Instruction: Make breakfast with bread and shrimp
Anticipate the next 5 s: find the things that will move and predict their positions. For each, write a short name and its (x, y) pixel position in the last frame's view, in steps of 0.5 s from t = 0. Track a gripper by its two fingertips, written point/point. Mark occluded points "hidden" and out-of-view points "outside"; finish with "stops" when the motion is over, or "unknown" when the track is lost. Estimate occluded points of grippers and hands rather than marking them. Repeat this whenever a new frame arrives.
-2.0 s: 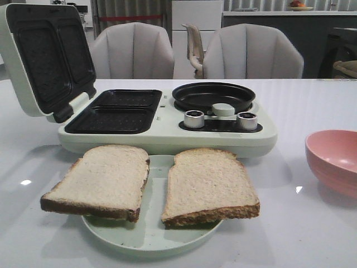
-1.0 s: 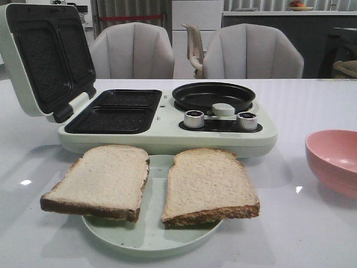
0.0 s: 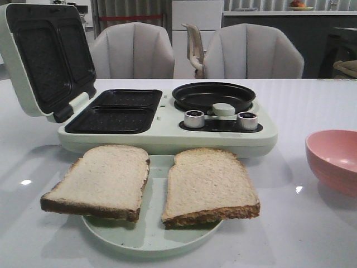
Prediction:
pale bread slice with dark crust: (99, 182) (99, 182) (99, 182) (99, 182) (99, 182) (99, 181) (99, 179) (100, 163) (103, 131) (105, 98) (108, 65)
robot's left gripper: outside outside outside outside (18, 170)/(9, 229) (66, 172)/(59, 222) (81, 176)/(77, 209) (73, 176)/(72, 192) (41, 77)/(46, 96) (14, 13)/(23, 31) outside/(45, 9)

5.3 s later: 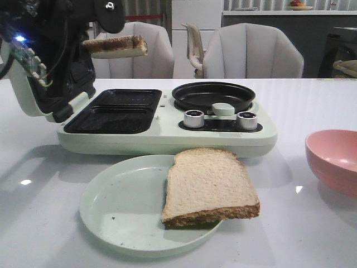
pale bread slice with dark crust: (109, 47) (118, 67) (129, 84) (131, 89) stops
robot's left gripper: (66, 14)/(71, 28) (88, 43)/(91, 53) (114, 63)/(115, 72) (112, 64)/(115, 83) (105, 33)/(111, 62) outside/(79, 35) outside outside stops
robot's right gripper: outside outside outside outside outside outside outside outside outside (268, 155)/(297, 175) (223, 177)/(261, 201)

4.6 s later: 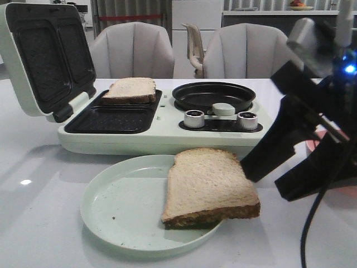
tan bread slice with brown crust: (209, 187) (209, 187) (203, 187) (197, 138) (175, 81) (110, 56) (104, 86) (111, 107) (114, 112) stops
robot's right gripper: (258, 166)/(288, 184) (221, 178)/(259, 202) (218, 183)/(240, 197) (220, 144)/(234, 154) (203, 55)/(215, 70) (125, 36)/(136, 50) (113, 74)/(122, 84) (114, 75)/(131, 92) (164, 40)/(188, 49) (307, 3)/(340, 4) outside

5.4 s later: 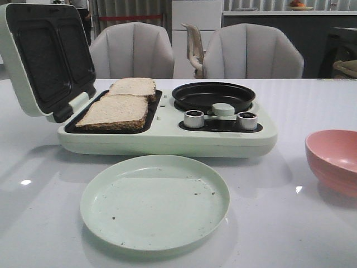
mint green sandwich maker lid: (48, 61) (48, 61) (48, 61) (48, 61) (48, 61) (48, 61) (63, 60) (102, 88) (114, 100) stops
robot's left gripper: outside outside outside outside outside outside (8, 10)/(14, 5) outside outside outside outside

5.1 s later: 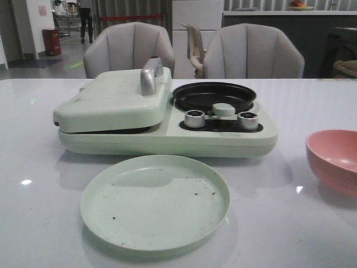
pink bowl: (347, 162) (347, 162) (347, 162) (345, 159) (341, 149) (300, 31) (245, 1) (227, 8) (227, 9) (230, 9) (282, 16)
orange shrimp: hidden hidden hidden hidden (353, 162) (310, 44) (249, 14) (230, 28) (227, 35) (211, 79) (204, 102)

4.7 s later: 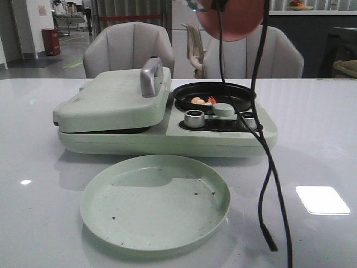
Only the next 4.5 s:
pink bowl: (231, 10) (307, 19) (356, 136) (346, 161) stops

